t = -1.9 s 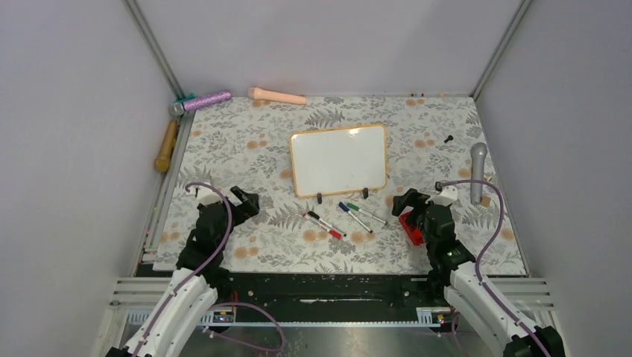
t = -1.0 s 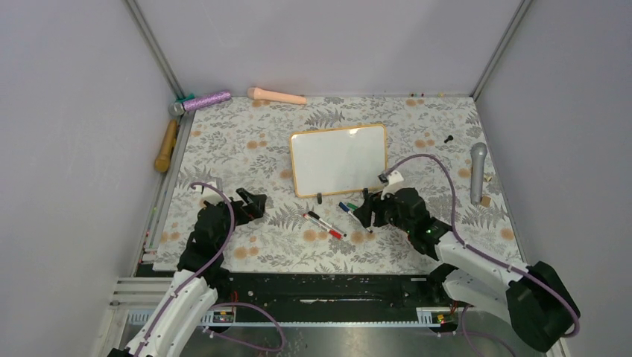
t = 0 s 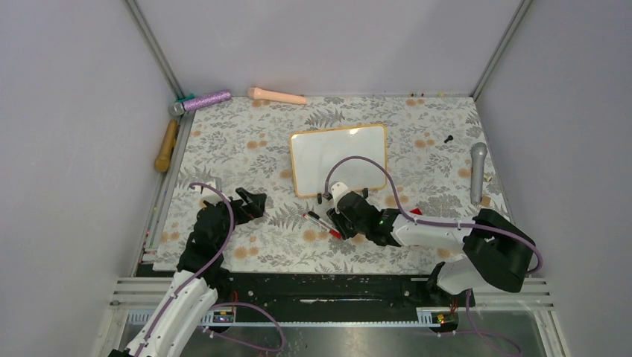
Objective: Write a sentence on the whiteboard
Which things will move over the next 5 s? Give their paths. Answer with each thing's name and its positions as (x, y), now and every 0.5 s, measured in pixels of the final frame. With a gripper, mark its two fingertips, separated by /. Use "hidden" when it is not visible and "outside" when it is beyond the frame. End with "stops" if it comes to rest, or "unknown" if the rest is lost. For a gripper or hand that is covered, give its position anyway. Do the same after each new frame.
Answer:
black whiteboard marker: (329, 225) (329, 225) (325, 224) (316, 222) (306, 220) (308, 222) (307, 221) (308, 221) (309, 223) (309, 221) (311, 200)
black marker cap: (313, 214) (313, 214) (310, 213) (301, 211) (292, 208) (291, 210) (291, 208) (292, 208) (292, 210) (292, 209) (293, 191)
robot's left gripper: (243, 201)/(264, 194) (242, 200)/(264, 194) (245, 201)/(267, 196) (278, 205)/(289, 197) (287, 199)/(293, 192) (291, 204)/(295, 199) (291, 204)/(294, 201) (292, 210)/(294, 208) (293, 212)/(295, 209) (295, 209)/(296, 208) (298, 190)/(298, 189)
robot's right gripper: (336, 227)/(344, 221) (334, 228)/(341, 222) (338, 227)/(338, 227) (330, 228)/(330, 228) (315, 228)/(315, 228) (311, 226)/(311, 226) (311, 226)/(311, 226) (313, 225)/(313, 225) (312, 228)/(312, 228) (312, 229)/(312, 227) (311, 211)/(326, 198)

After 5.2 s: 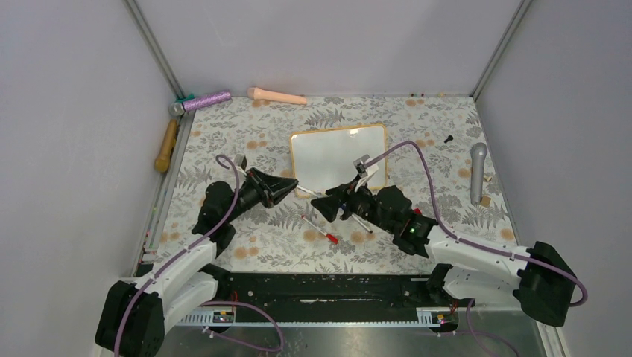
black whiteboard marker: (311, 192) (311, 188) (311, 189) (311, 189) (313, 190) (317, 193) (339, 202) hidden hidden hidden hidden
black marker cap: (293, 184) (292, 181) (293, 181) (293, 181) (291, 179) (288, 177) hidden hidden hidden (288, 205) (289, 204)
robot's left gripper: (297, 182)/(297, 181) (296, 178)/(296, 176) (297, 178)/(297, 177) (297, 179)/(297, 177) (297, 176)/(297, 175) (297, 179)/(297, 177) (280, 183)/(280, 181) (274, 211)/(275, 209) (276, 218)/(278, 217) (272, 221)/(284, 211) (261, 196)/(280, 187)
robot's right gripper: (312, 200)/(326, 191) (306, 185)/(312, 183) (303, 190)/(308, 187) (304, 190)/(307, 188) (304, 187)/(306, 186) (310, 191)/(311, 190) (341, 205)/(342, 204) (349, 206)/(351, 206) (355, 213)/(358, 212) stops

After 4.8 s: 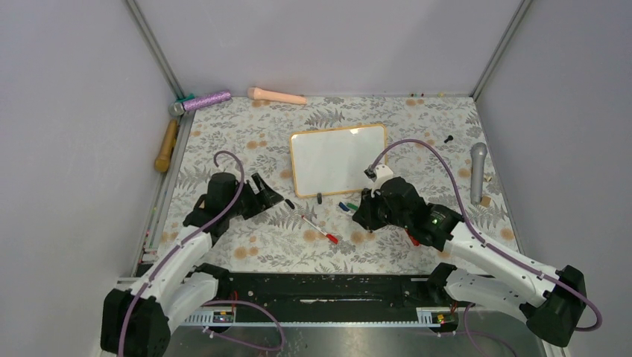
black whiteboard marker: hidden hidden hidden (367, 195) (357, 181) (347, 166) (345, 165) (347, 166) (349, 166) (344, 167) (341, 167)
robot's left gripper: (267, 206)/(282, 198) (257, 187)/(276, 181) (264, 182)/(284, 177) (268, 170)/(288, 168) (273, 167)/(285, 162) (282, 161)/(289, 158) (283, 162)/(293, 160) (286, 158)/(295, 159) (290, 156)/(293, 156) (294, 156)/(295, 157) (298, 161)/(299, 162)
robot's right gripper: (354, 217)/(356, 216) (361, 205)/(363, 204) (373, 204)/(376, 204) (364, 196)/(367, 196) (345, 174)/(348, 173) (343, 165)/(346, 164) (341, 163)/(344, 162) (344, 166)/(347, 165) (345, 166)/(348, 165) (341, 167)/(344, 166) (336, 165)/(339, 164)

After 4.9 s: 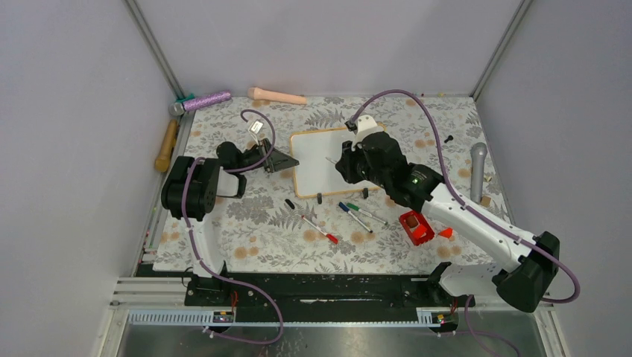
black whiteboard marker: (341, 167) (340, 166) (340, 165) (339, 166) (338, 167) (336, 165) (334, 163) (333, 162) (331, 161) (331, 152) (333, 152)
robot's right gripper: (337, 165)/(340, 164) (335, 165)/(338, 164) (336, 163)/(339, 162) (335, 164)/(338, 164) (334, 165)/(336, 164) (332, 164)/(335, 163) (330, 162)/(333, 161) (329, 161)/(331, 160) (327, 160)/(329, 159) (323, 150)/(325, 149) (330, 153)/(332, 152)

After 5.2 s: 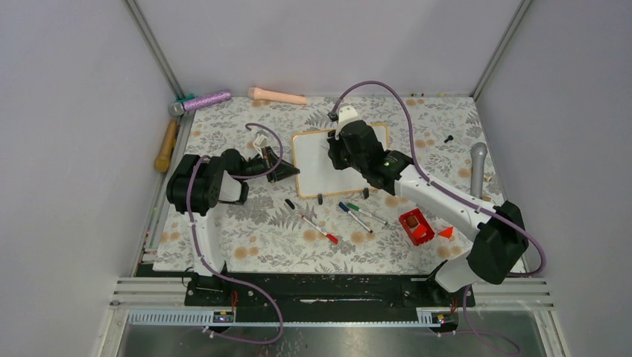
robot's right gripper: (330, 153)/(332, 152) (330, 150)/(332, 149) (323, 148)/(325, 147) (316, 146)/(319, 145) (310, 146)/(312, 145) (308, 146)/(310, 145) (308, 144)/(310, 143) (307, 144)/(310, 143) (308, 144)/(311, 143) (308, 150)/(310, 149) (308, 158)/(310, 157)

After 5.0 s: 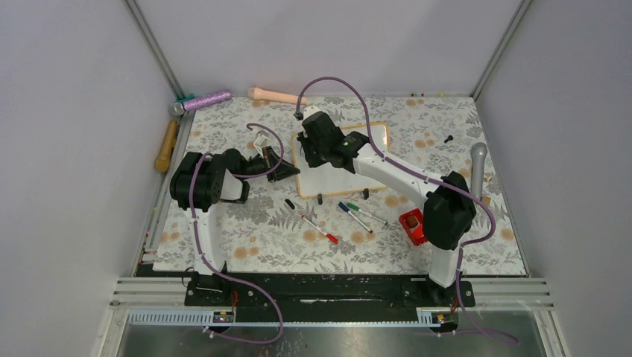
robot's right gripper: (308, 158)/(310, 157) (307, 151)/(310, 150) (307, 143)/(310, 142) (308, 144)/(310, 143) (308, 144)/(311, 143) (309, 147)/(312, 146) (314, 155)/(317, 154) (315, 155)/(317, 154) (314, 146)/(317, 145) (314, 145)/(317, 144) (314, 150)/(317, 149)

